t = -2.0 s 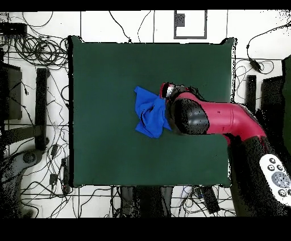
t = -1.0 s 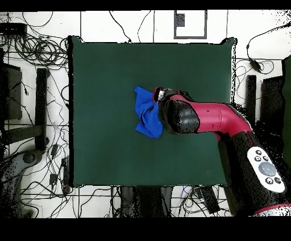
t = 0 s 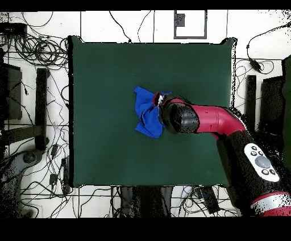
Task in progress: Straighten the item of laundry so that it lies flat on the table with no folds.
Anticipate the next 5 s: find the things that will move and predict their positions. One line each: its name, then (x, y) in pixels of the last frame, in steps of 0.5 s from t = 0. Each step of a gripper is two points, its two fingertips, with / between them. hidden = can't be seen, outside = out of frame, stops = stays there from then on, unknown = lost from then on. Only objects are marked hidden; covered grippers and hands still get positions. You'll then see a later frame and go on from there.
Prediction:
gripper: (160, 94)/(169, 96) (173, 92)/(181, 95) (175, 92)/(183, 95) (172, 95)/(180, 98) (170, 94)/(178, 96) (167, 92)/(175, 94) (169, 90)/(177, 92) stops

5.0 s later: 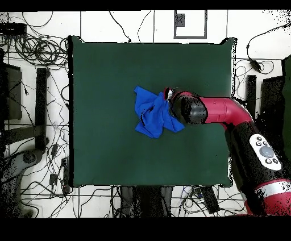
gripper: (170, 88)/(178, 90) (168, 89)/(176, 90) (164, 91)/(172, 92) (160, 95)/(168, 96) (158, 95)/(166, 97) (163, 96)/(163, 96) (163, 96)/(163, 96) (163, 96)/(163, 96) (165, 95)/(165, 95) (167, 94)/(167, 94) (167, 93)/(167, 93)

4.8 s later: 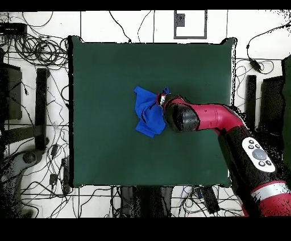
blue cloth: (157, 110) (157, 110) (157, 110) (156, 111) (156, 112) (157, 113) (157, 114) (157, 115) (157, 115) (157, 115) (156, 117)
gripper: (166, 93)/(167, 93) (167, 92)/(167, 92) (167, 95)/(167, 95) (166, 99)/(166, 99) (166, 102)/(166, 102) (167, 105)/(167, 105) (170, 109)/(171, 109) (170, 112)/(170, 112) (170, 112)/(170, 112) (170, 112)/(170, 112) (169, 115)/(169, 115)

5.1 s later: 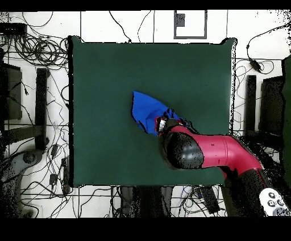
blue cloth: (156, 118) (154, 122) (151, 125) (150, 126) (149, 126) (149, 126) (150, 127) (150, 127) (151, 128) (151, 129) (152, 131)
gripper: (168, 117)/(168, 117) (165, 124)/(165, 124) (159, 126)/(159, 126) (154, 125)/(154, 125) (149, 126)/(149, 126) (150, 127)/(150, 127) (153, 127)/(153, 127) (154, 126)/(154, 126) (152, 130)/(152, 130) (154, 134)/(155, 134) (158, 139)/(158, 139)

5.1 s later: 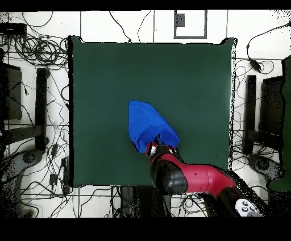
blue cloth: (152, 132) (151, 133) (150, 134) (150, 136) (150, 137) (150, 138) stops
gripper: (158, 140)/(159, 140) (159, 143)/(159, 143) (154, 150)/(154, 150) (149, 157)/(149, 157) (149, 158)/(149, 158) (152, 159)/(152, 159) (157, 159)/(157, 159) (157, 159)/(157, 159) (157, 161)/(158, 161) (153, 163)/(161, 164) (153, 164)/(161, 165)

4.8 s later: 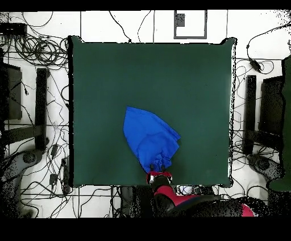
gripper: (153, 164)/(161, 165) (153, 165)/(161, 166) (156, 166)/(164, 167) (167, 173)/(175, 176) (167, 168)/(176, 171) (158, 155)/(168, 156) (160, 130)/(170, 133) (168, 115)/(178, 118) (168, 109)/(178, 113) (167, 110)/(176, 114) (163, 116)/(172, 119)

